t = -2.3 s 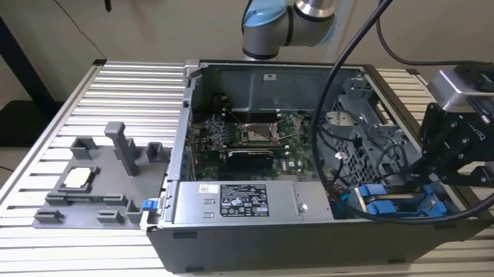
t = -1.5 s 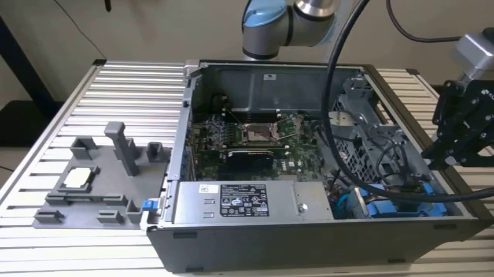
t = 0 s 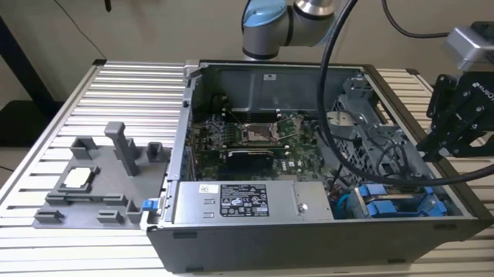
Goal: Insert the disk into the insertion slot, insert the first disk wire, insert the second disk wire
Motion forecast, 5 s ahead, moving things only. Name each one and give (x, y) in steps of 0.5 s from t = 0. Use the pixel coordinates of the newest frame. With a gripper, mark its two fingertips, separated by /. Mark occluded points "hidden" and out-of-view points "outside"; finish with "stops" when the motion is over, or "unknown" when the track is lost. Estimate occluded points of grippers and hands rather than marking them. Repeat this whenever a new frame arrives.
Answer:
gripper: (423, 148)/(428, 158) (416, 139)/(421, 148) (410, 131)/(415, 140) (407, 128)/(412, 136) (406, 127)/(411, 136) (397, 128)/(401, 136) (383, 128)/(388, 136) (370, 129)/(374, 137) (360, 129)/(363, 137) (360, 129)/(364, 137) (363, 133)/(367, 141)

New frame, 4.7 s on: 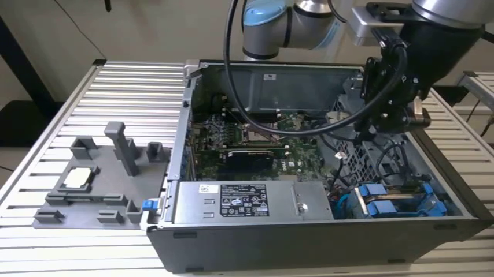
gripper: (361, 130)/(365, 139) (362, 133)/(366, 141) (358, 132)/(362, 140) (354, 131)/(358, 139) (354, 133)/(358, 141) (351, 135)/(355, 142) (352, 137)/(356, 144) (351, 138)/(356, 145) stops

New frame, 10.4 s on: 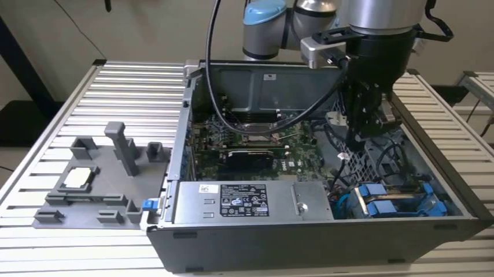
black disk wire with white tag: (337, 149) (341, 151) (345, 153) (349, 156) (353, 158) (357, 159) (360, 161) stops
gripper: (353, 145)/(355, 147) (358, 153)/(359, 156) (362, 160)/(364, 163) (366, 163)/(368, 166) (374, 165)/(377, 168) (384, 167)/(386, 170) (392, 170)/(395, 173) (399, 176)/(401, 180) (401, 178)/(403, 181) (397, 172)/(399, 175) (391, 164)/(394, 167)

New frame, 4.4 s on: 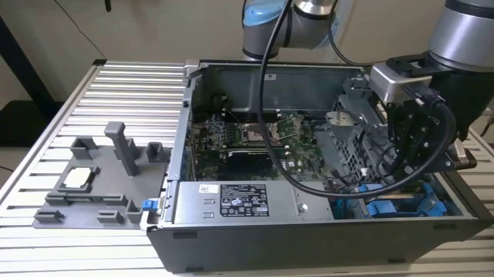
gripper: (398, 174)/(400, 177) (392, 166)/(394, 169) (391, 163)/(393, 166) (393, 169)/(395, 173) (397, 177)/(399, 181) (396, 179)/(399, 183) (393, 179)/(395, 182) (391, 173)/(393, 177) stops

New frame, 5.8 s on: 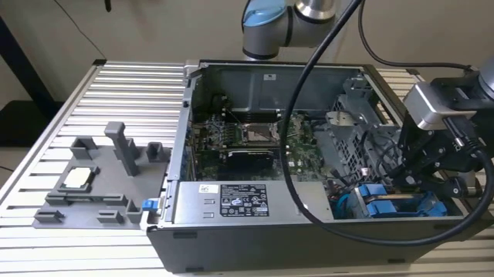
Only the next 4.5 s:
gripper: (396, 177)/(398, 181) (399, 178)/(401, 181) (399, 178)/(400, 182) (398, 179)/(400, 183) (397, 180)/(399, 184) (396, 181)/(398, 185) (396, 181)/(398, 186) (397, 177)/(401, 185) (404, 168)/(409, 177) (413, 159)/(417, 168)

